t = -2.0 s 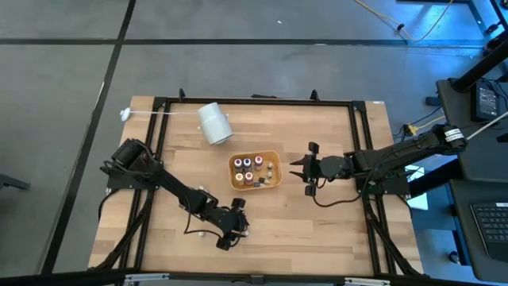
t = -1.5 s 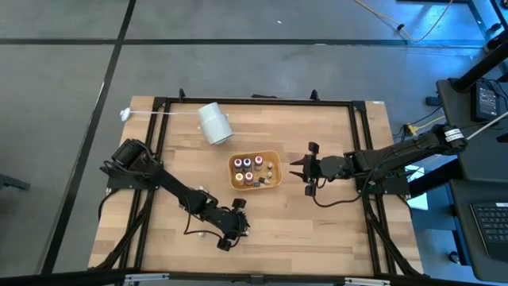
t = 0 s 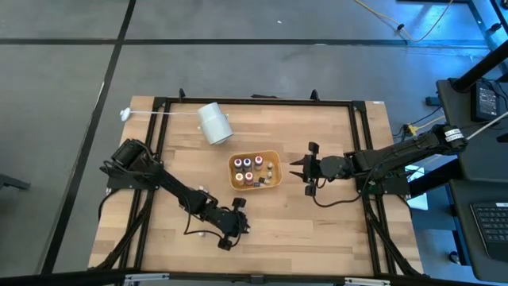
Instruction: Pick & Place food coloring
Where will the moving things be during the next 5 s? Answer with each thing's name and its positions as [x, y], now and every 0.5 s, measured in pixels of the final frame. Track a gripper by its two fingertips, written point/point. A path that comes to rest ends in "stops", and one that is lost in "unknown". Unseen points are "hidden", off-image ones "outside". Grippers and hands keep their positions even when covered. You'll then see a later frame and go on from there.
small food coloring bottle with white cap: [246, 230] [246, 230] [246, 229] [248, 231] [248, 227] [262, 185] [267, 175] stops
robot's left gripper: [250, 229]/[248, 233] [250, 227]/[248, 234] [250, 228]/[248, 234] [253, 231]/[251, 236] [253, 227]/[252, 230] [268, 183]/[269, 186] [270, 173]/[270, 176] stops

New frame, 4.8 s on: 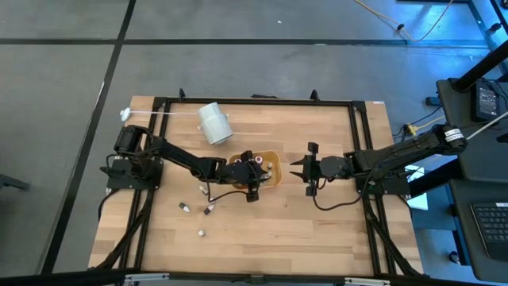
robot's left gripper: [268, 174]/[269, 179] [262, 171]/[262, 178] [223, 196]/[223, 202] [217, 197]/[219, 207] [214, 198]/[216, 207] [210, 197]/[212, 206] [210, 199]/[210, 204] [211, 198]/[212, 204] [215, 199]/[216, 204] [219, 201]/[219, 205] [253, 195]/[253, 199]

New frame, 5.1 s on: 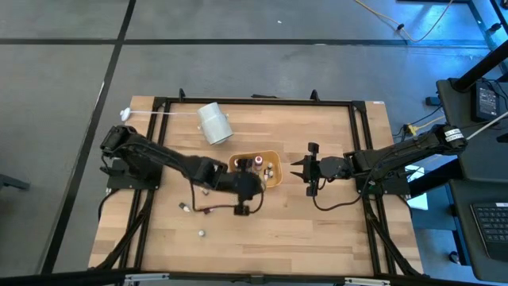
robot's left gripper: [261, 187]/[260, 191] [270, 168]/[270, 172] [269, 171]/[269, 175] [267, 176]/[267, 180] [267, 176]/[268, 180] [267, 175]/[268, 180] [257, 171]/[257, 179] [227, 175]/[228, 184] [204, 179]/[205, 187] [208, 185]/[207, 194] [208, 188]/[205, 196]

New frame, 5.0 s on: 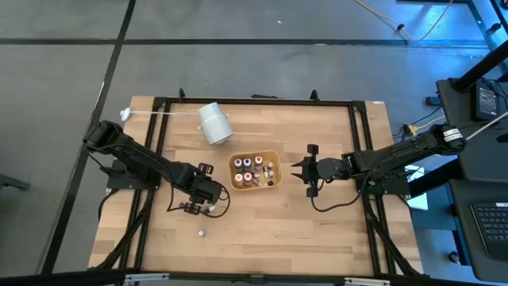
robot's left gripper: [208, 188]/[205, 196] [208, 189]/[205, 196] [206, 189]/[203, 196] [205, 189]/[203, 196] [204, 192]/[203, 195] [216, 183]/[216, 187] [250, 172]/[251, 177] [269, 172]/[269, 176] [268, 175]/[268, 180] stops

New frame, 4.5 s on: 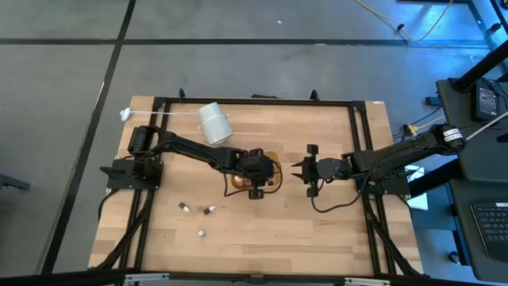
robot's left gripper: [268, 176]/[268, 180] [267, 176]/[268, 181] [268, 175]/[269, 181] [251, 173]/[252, 180] [221, 194]/[222, 201] [213, 200]/[215, 206] [211, 207]/[213, 213] stops

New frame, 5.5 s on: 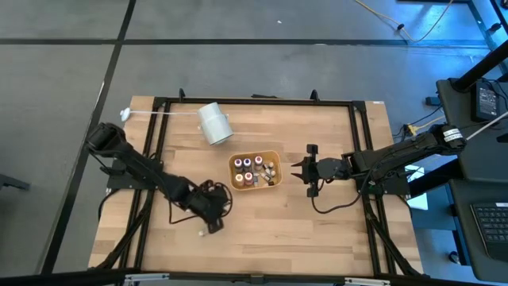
dark food coloring bottle: hidden [259, 193] [273, 180] [271, 176] [271, 177] stops
robot's left gripper: [225, 208]/[226, 211] [264, 188]/[264, 192] [276, 177]/[276, 181] [272, 172]/[273, 176] [273, 175]/[273, 179] [273, 175]/[274, 180] [270, 171]/[270, 178] [228, 185]/[227, 193] [198, 198]/[200, 205] [189, 202]/[189, 209] [189, 203]/[190, 212]

